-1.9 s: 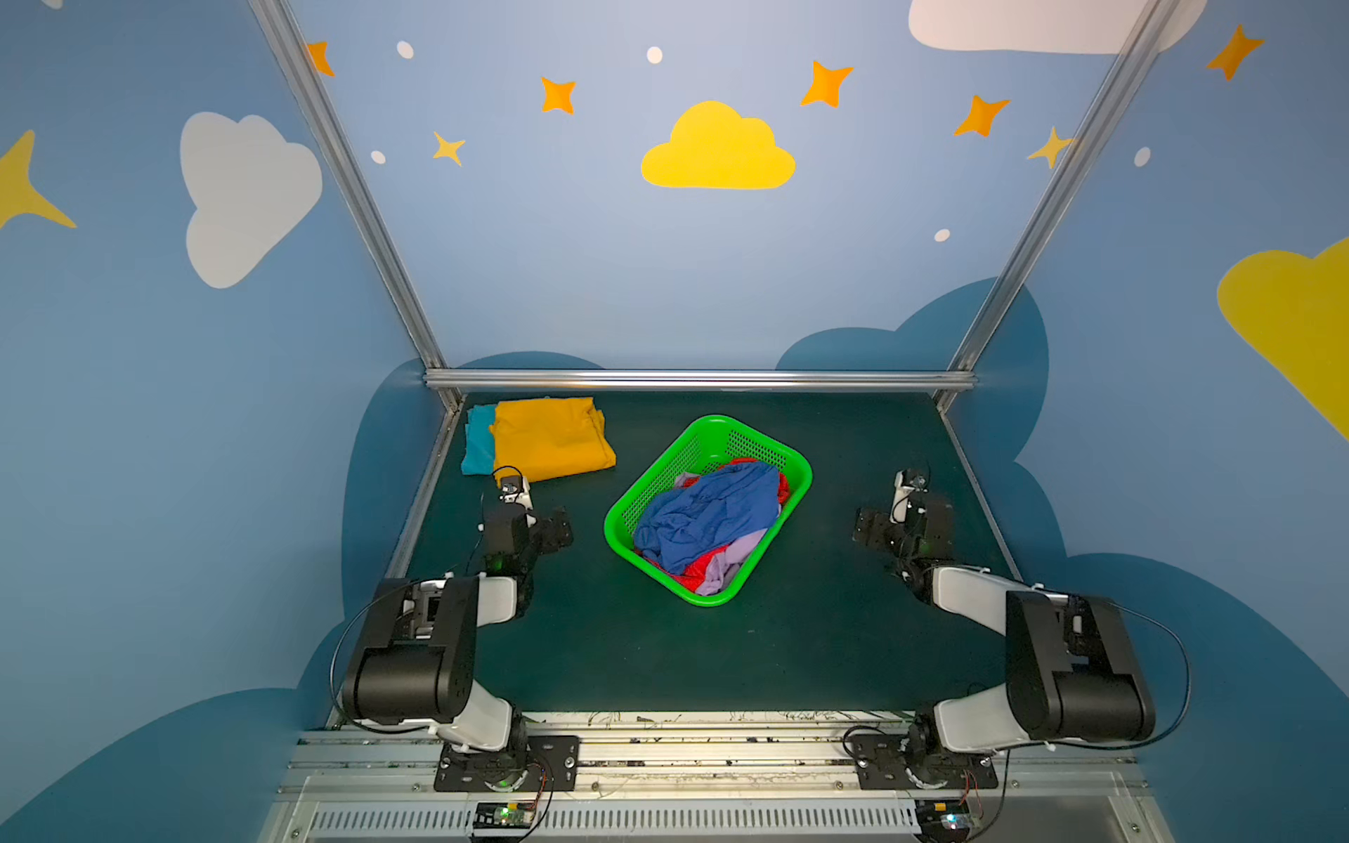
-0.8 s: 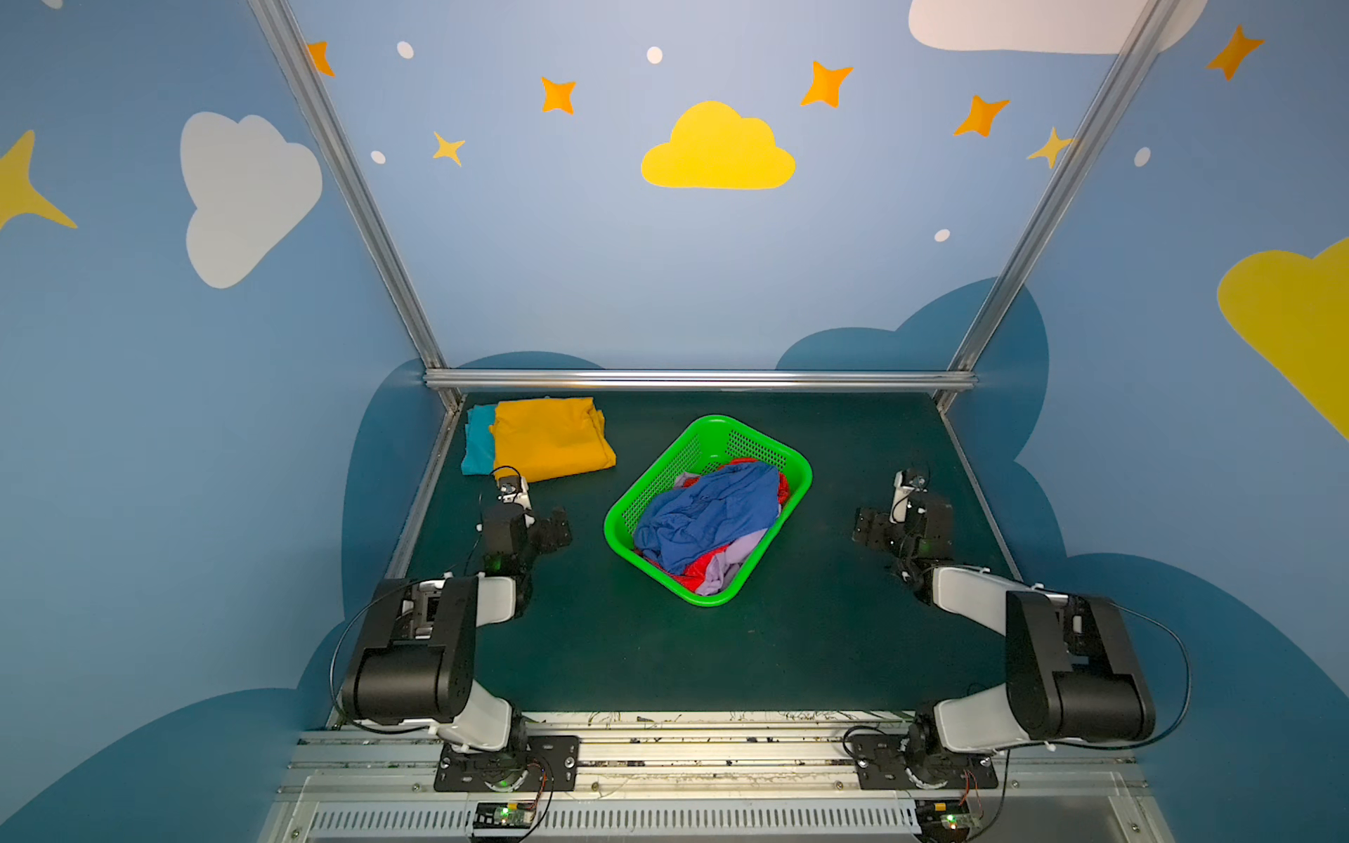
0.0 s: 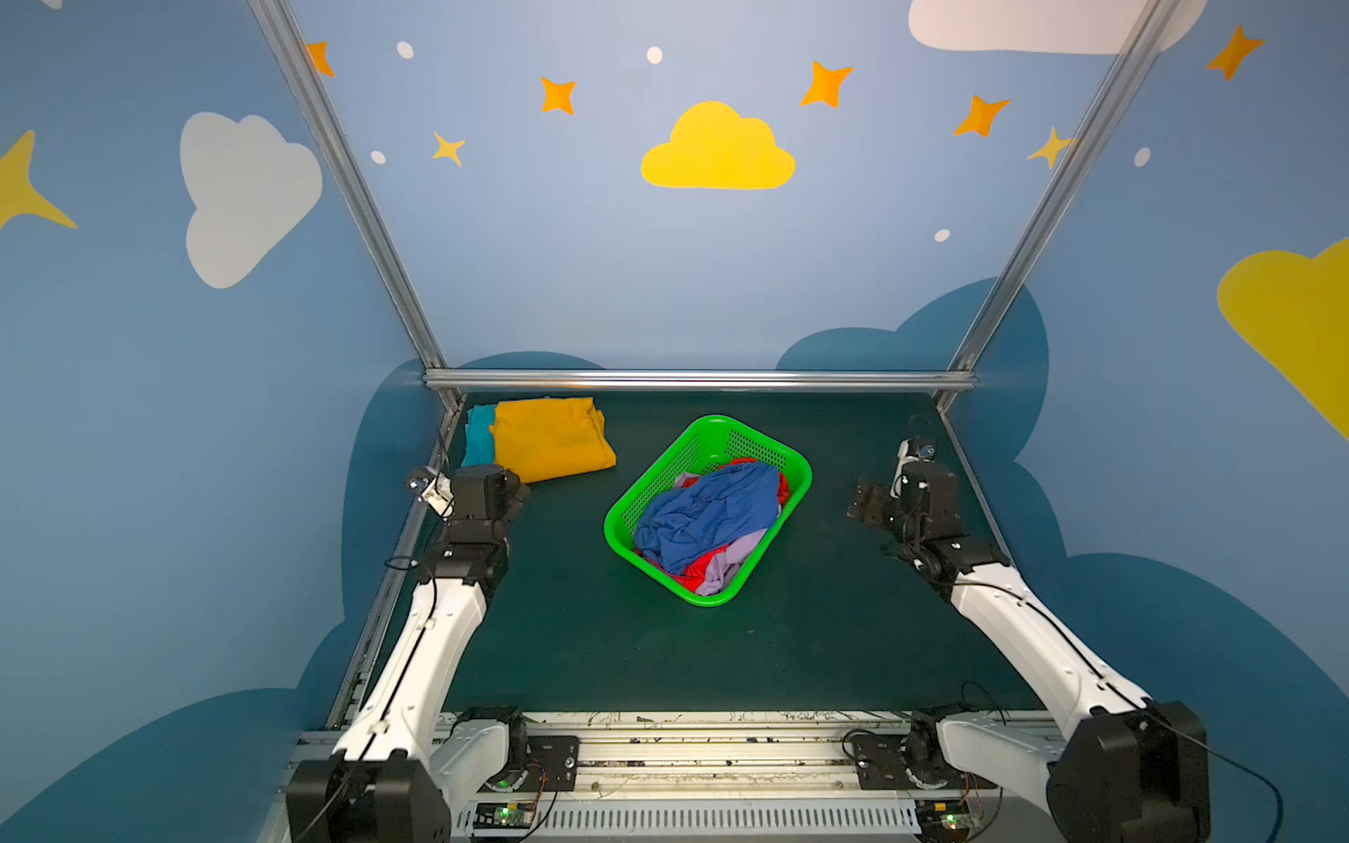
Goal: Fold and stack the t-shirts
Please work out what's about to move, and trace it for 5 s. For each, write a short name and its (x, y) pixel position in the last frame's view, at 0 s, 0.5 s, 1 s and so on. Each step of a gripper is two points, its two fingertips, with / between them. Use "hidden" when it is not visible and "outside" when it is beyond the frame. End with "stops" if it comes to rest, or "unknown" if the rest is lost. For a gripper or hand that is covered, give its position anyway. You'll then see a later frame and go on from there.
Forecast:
green plastic basket: (708, 508) (708, 508) (759, 497) (814, 485) (869, 473) (885, 466) (899, 451) (901, 434) stops
blue panda t-shirt: (706, 516) (706, 516) (759, 503) (815, 489) (871, 475) (887, 467) (899, 452) (898, 437) (886, 433) (883, 430) (870, 408)
red t-shirt: (719, 531) (719, 531) (770, 518) (825, 504) (880, 490) (885, 482) (891, 466) (897, 448) stops
lavender t-shirt: (717, 542) (717, 542) (765, 530) (816, 519) (867, 507) (872, 495) (877, 473) (884, 452) stops
robot's left gripper: (459, 519)/(501, 478) (560, 559)/(591, 534) (618, 537)/(647, 518) (739, 456)/(770, 445) (689, 433)/(720, 417) (566, 511)/(599, 485) (537, 521)/(571, 493) (547, 532)/(580, 504) (544, 529)/(578, 500) stops
robot's right gripper: (855, 483)/(905, 494) (784, 498)/(808, 500) (793, 495)/(817, 505) (843, 479)/(881, 512) (798, 495)/(835, 496) (798, 514)/(813, 510) (804, 462)/(810, 460) (797, 431)/(823, 423) (863, 394)/(911, 398) (896, 443)/(899, 444) (893, 369)/(894, 370)

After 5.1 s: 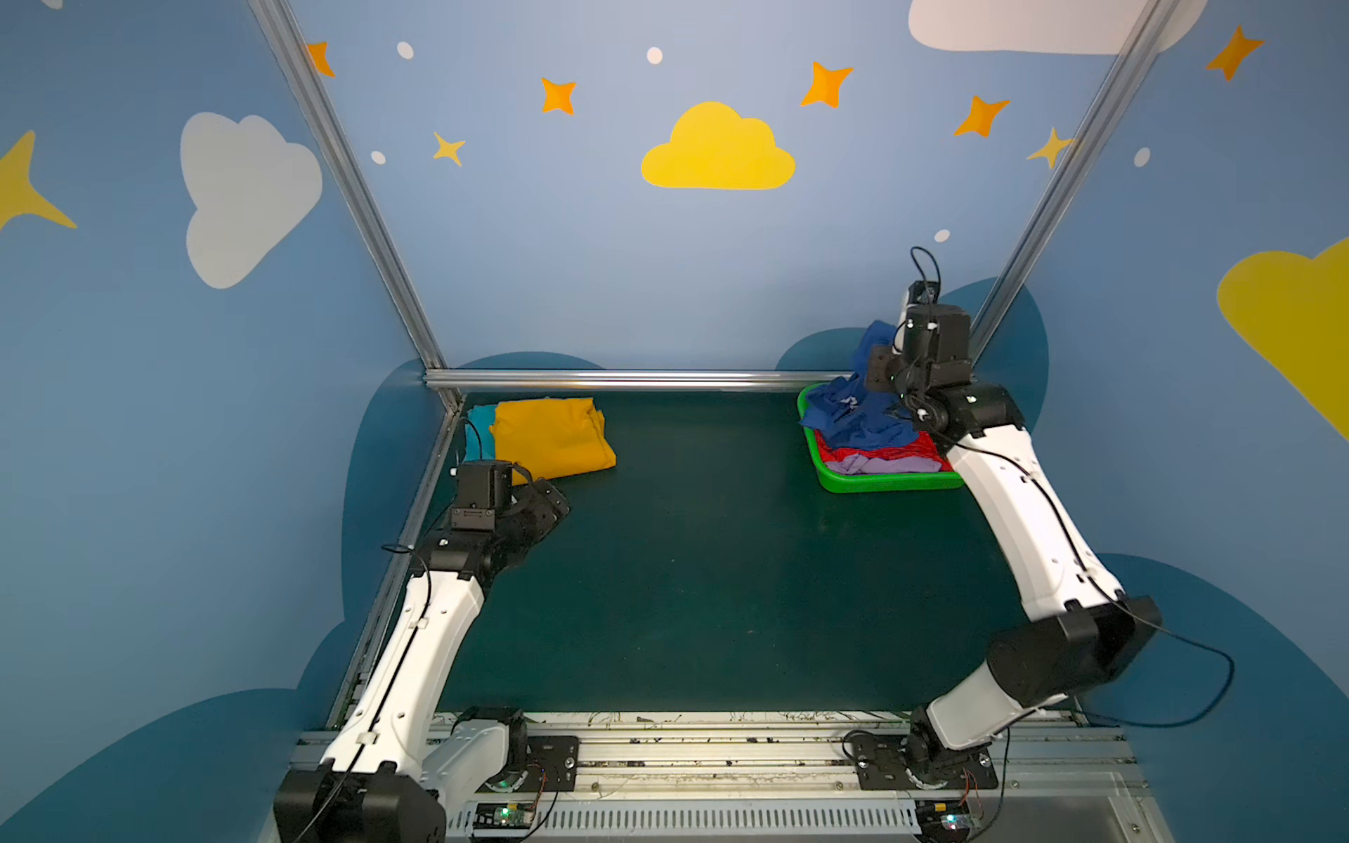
blue panda t-shirt: (866, 403) (792, 426) (706, 542) (694, 556) (694, 556) (697, 556) (710, 561) (715, 563) (715, 563) (709, 549) (698, 477)
robot's left gripper: (532, 526)/(567, 496) (539, 525)/(573, 494) (545, 521)/(583, 491) (592, 566)/(630, 548) (614, 543)/(644, 529) (626, 520)/(626, 520) (589, 493)/(589, 493) (651, 509)/(681, 504) (652, 548)/(673, 544) (640, 527)/(641, 526) (632, 428)/(633, 428)
robot's right gripper: (893, 350)/(894, 351) (835, 289)/(836, 289) (782, 423)/(818, 418) (774, 489)/(780, 487) (677, 579)/(708, 564) (690, 580)/(690, 580) (790, 599)/(796, 599) (770, 601)/(806, 595) (700, 654)/(735, 631) (717, 627)/(717, 627) (809, 479)/(809, 479)

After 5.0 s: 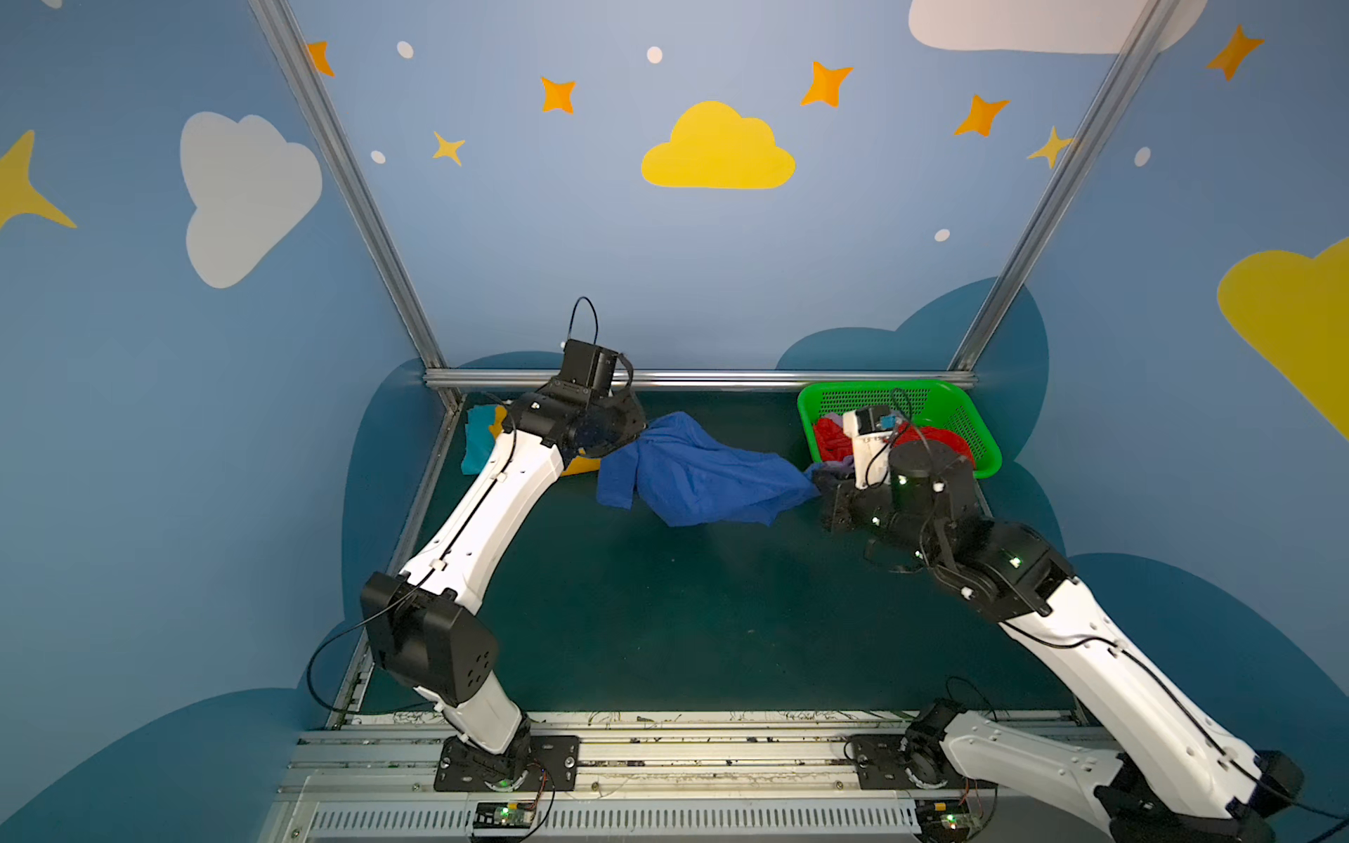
blue panda t-shirt: (698, 472) (784, 455) (835, 451) (755, 523) (696, 548) (679, 554) (679, 554) (676, 555) stops
robot's left gripper: (634, 423)/(635, 422) (731, 393)/(732, 393) (796, 311)/(797, 310) (694, 407)/(695, 406) (597, 482)/(606, 471) (540, 441)/(555, 429) (568, 565)/(604, 550) (577, 557)/(610, 545) (553, 546)/(555, 544) (487, 555)/(504, 543) (596, 596)/(619, 591)
robot's right gripper: (814, 472)/(814, 472) (912, 370)/(912, 370) (897, 324)/(897, 324) (670, 536)/(670, 536) (564, 649)/(570, 638) (660, 565)/(673, 553) (766, 559)/(797, 556) (785, 577)/(787, 576) (847, 596)/(847, 596) (856, 592)/(856, 592) (813, 583)/(839, 587)

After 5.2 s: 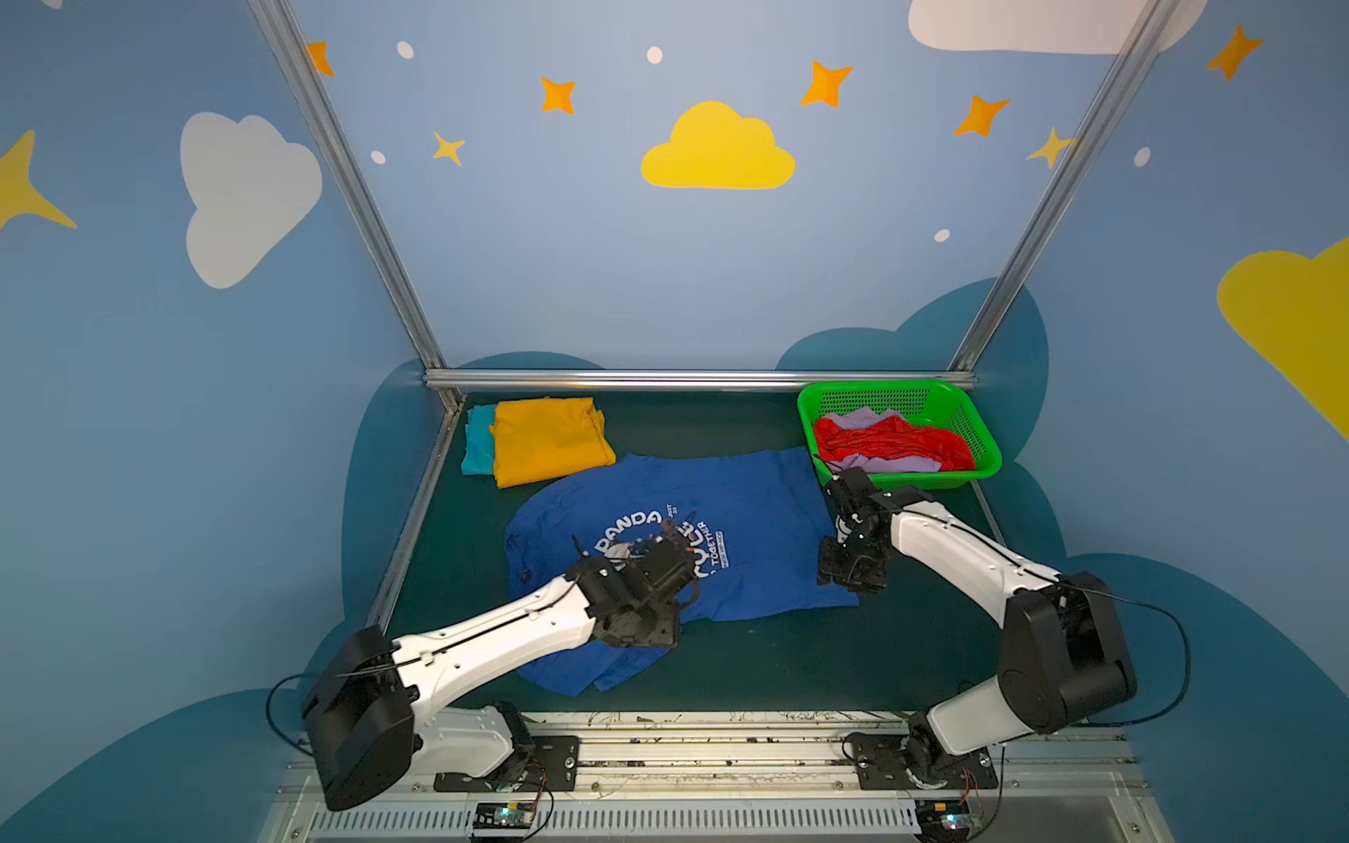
robot's left gripper: (634, 624)/(671, 629) (646, 654)/(677, 671) (649, 652)/(649, 652) (646, 641)/(675, 659) (643, 643)/(660, 656) (643, 641)/(643, 641) (664, 661)/(664, 661) (697, 685)/(697, 685) (670, 647)/(704, 668) (533, 627)/(575, 615) (553, 606)/(569, 598)
robot's right gripper: (819, 581)/(846, 587) (826, 556)/(853, 565) (835, 554)/(861, 565) (831, 554)/(858, 565) (831, 554)/(858, 564) (830, 554)/(856, 565) (823, 555)/(850, 565) (821, 552)/(847, 561) (796, 559)/(827, 563) (788, 547)/(823, 547) (804, 560)/(805, 560)

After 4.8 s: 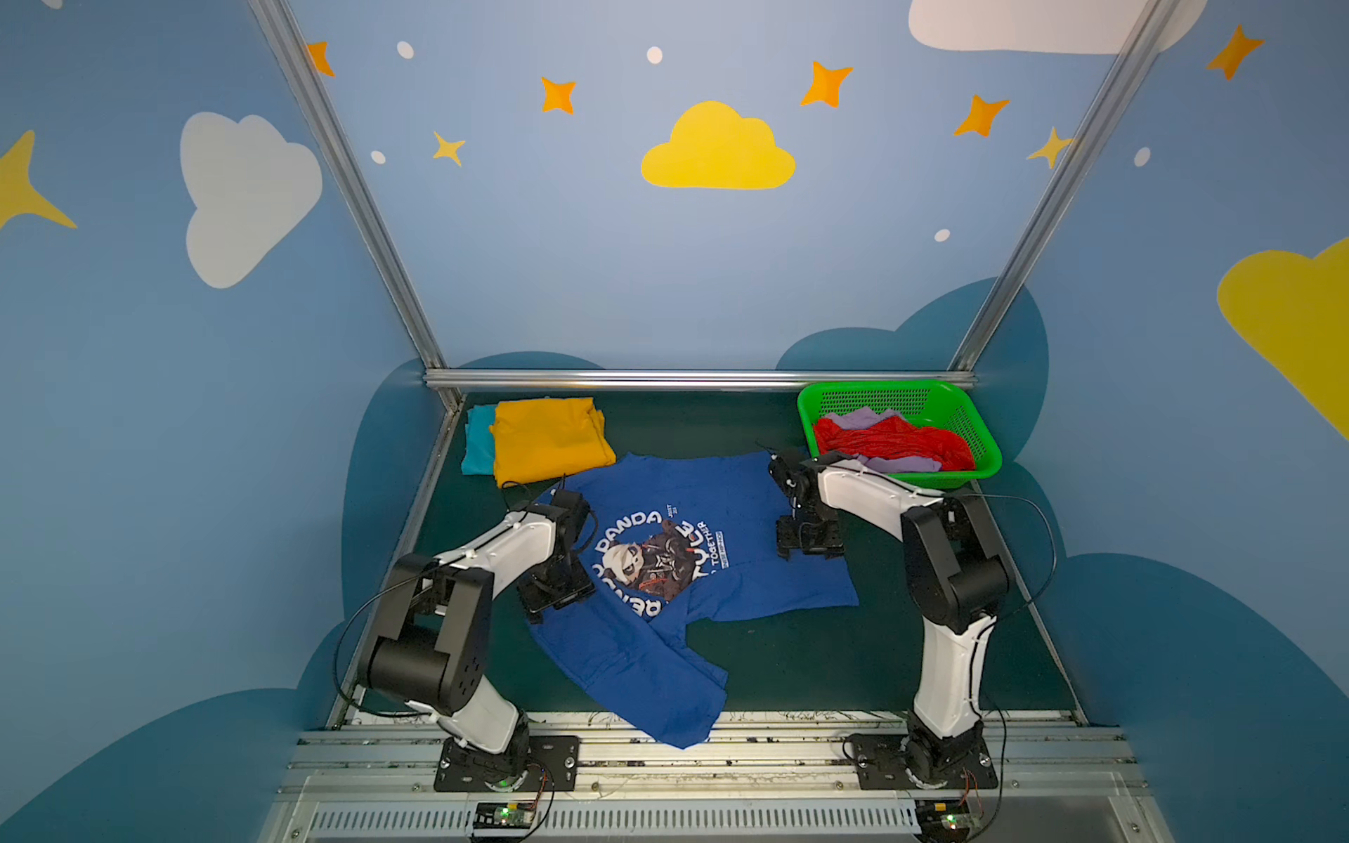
blue panda t-shirt: (677, 571) (675, 571) (653, 567) (651, 567) (651, 567) (655, 588) (655, 592) (655, 592) (655, 592) (663, 578) (672, 558)
robot's left gripper: (543, 617)/(578, 603) (557, 594)/(558, 594) (525, 579)/(525, 579) (526, 579)/(527, 579) (526, 579)/(527, 579) (528, 576)/(528, 575) (529, 571)/(530, 571) (530, 552)/(535, 549) stops
robot's right gripper: (788, 558)/(823, 557) (821, 577)/(821, 577) (784, 570)/(813, 570) (654, 571)/(685, 563) (648, 594)/(648, 594) (627, 693)/(628, 693) (686, 648)/(707, 635) (758, 628)/(782, 624) (761, 632)/(765, 631) (779, 568)/(779, 568) (817, 562)/(817, 562)

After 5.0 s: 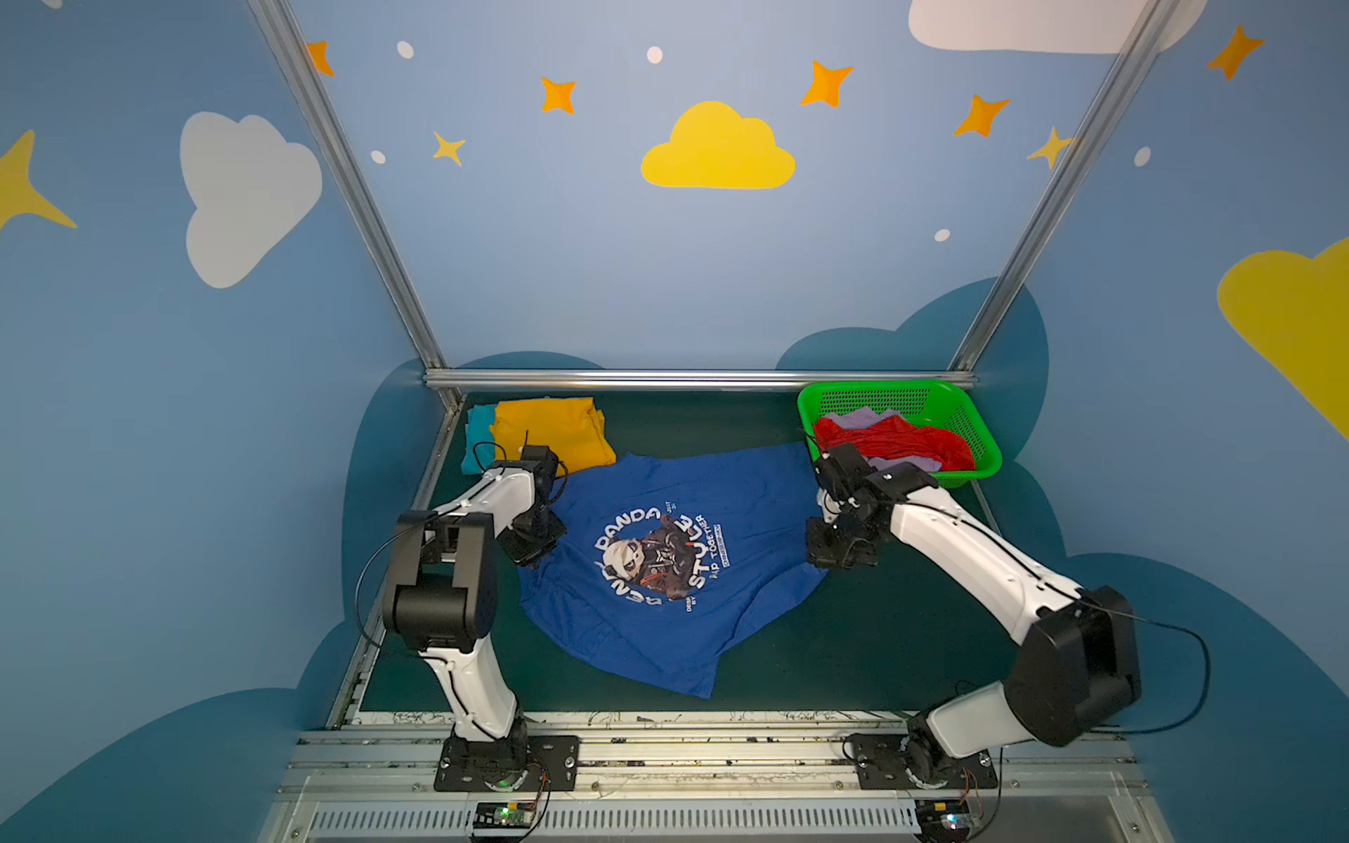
blue panda t-shirt: (672, 558) (689, 573) stops
robot's left gripper: (533, 559)/(538, 557) (535, 559)/(541, 556) (583, 604)/(600, 599) (600, 676)/(627, 670) (625, 670)/(625, 670) (554, 696)/(555, 696) (576, 684)/(606, 671) (571, 667)/(571, 667) (521, 672)/(521, 672) (493, 642)/(514, 610) (560, 523)/(588, 504)
robot's right gripper: (817, 562)/(817, 562) (870, 650)/(870, 650) (867, 593)/(884, 606) (808, 605)/(827, 613) (807, 614)/(828, 623) (809, 616)/(829, 627) (809, 615)/(829, 626) (809, 614)/(829, 626) (809, 612)/(829, 626) (798, 581)/(823, 589) (692, 490)/(718, 491)

